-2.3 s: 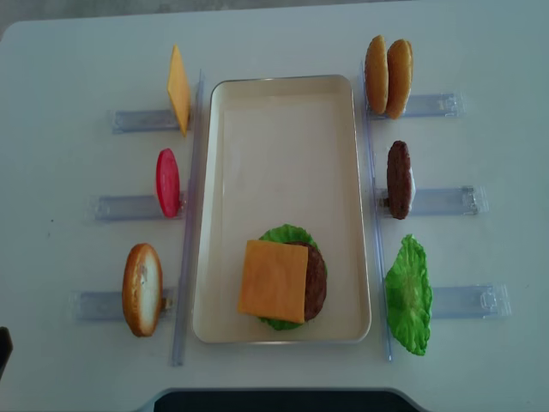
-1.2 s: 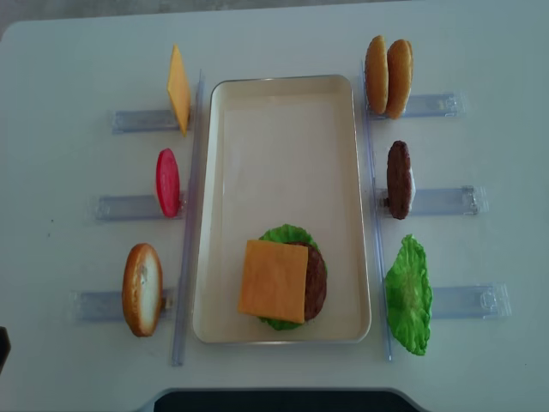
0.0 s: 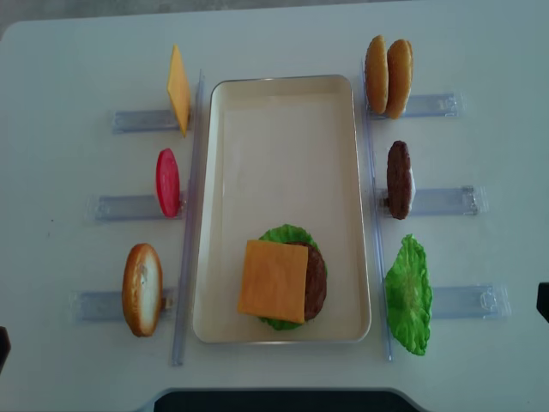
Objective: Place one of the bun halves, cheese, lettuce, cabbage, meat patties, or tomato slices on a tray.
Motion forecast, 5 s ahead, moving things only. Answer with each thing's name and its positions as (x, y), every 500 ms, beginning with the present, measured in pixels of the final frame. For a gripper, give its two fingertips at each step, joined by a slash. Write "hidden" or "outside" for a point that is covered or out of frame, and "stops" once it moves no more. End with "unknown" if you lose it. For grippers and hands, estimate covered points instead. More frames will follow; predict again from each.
right gripper: (539, 296)/(547, 300) (540, 200)/(547, 201) (542, 123)/(547, 113) (487, 51)/(519, 58) (439, 0)/(492, 20) (391, 38)/(445, 41) (347, 74)/(402, 60) (366, 55)/(420, 50) (361, 58)/(414, 56) (358, 61)/(409, 60) (356, 62)/(405, 61)

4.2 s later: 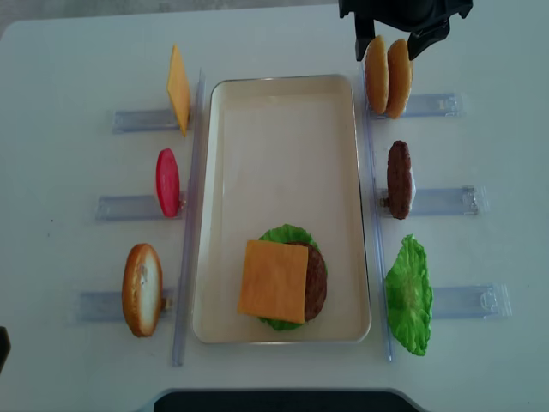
sesame top bun: (377, 75) (377, 75) (377, 75) (377, 75) (377, 75) (377, 75) (376, 75) (376, 75) (376, 74) (375, 62) (376, 14)
right gripper: (359, 60)/(411, 59) (357, 61)/(407, 61) (355, 62)/(403, 62) (353, 65)/(399, 64) (351, 69)/(396, 68) (349, 73)/(392, 72) (359, 72)/(388, 71) (362, 77)/(387, 74) (367, 77)/(385, 72) (366, 63)/(386, 59) (368, 10)/(389, 8)

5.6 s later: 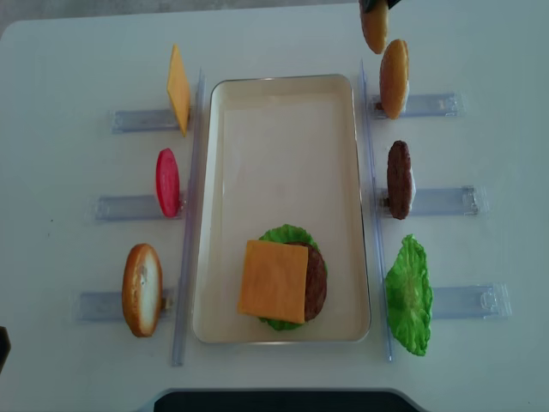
sesame top bun: (374, 17) (417, 72) (462, 145) (466, 202) (417, 227) (341, 209) (301, 214) (268, 230) (264, 242) (266, 251) (270, 260)
right gripper: (365, 12)/(389, 8) (407, 76)/(431, 69) (459, 160)/(482, 160) (456, 204)/(477, 211) (417, 236)/(438, 242) (347, 217)/(366, 224) (306, 216)/(323, 222) (277, 228)/(293, 235) (273, 238)/(289, 246) (274, 248)/(290, 254) (277, 256)/(292, 262)

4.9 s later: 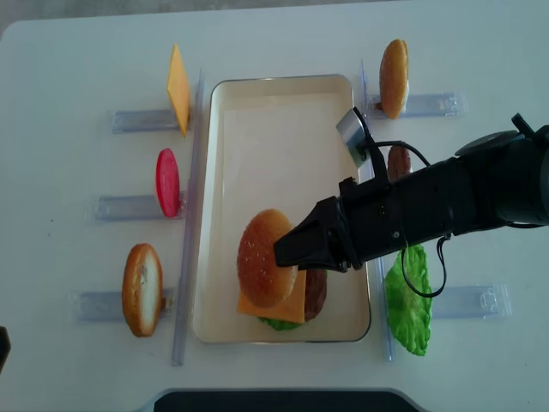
sesame top bun: (268, 258) (277, 264) (280, 266) (280, 268) (282, 270) (285, 271) (290, 273) (294, 275) stops
right gripper: (275, 255)/(291, 261) (283, 261)/(297, 266) (285, 262)/(298, 267) (285, 264)/(299, 269) (285, 265)/(301, 273) (285, 267)/(305, 278) (288, 268)/(315, 280) (302, 244)/(336, 251) (321, 178)/(351, 177) (387, 99)/(425, 82) (462, 77)/(524, 73)

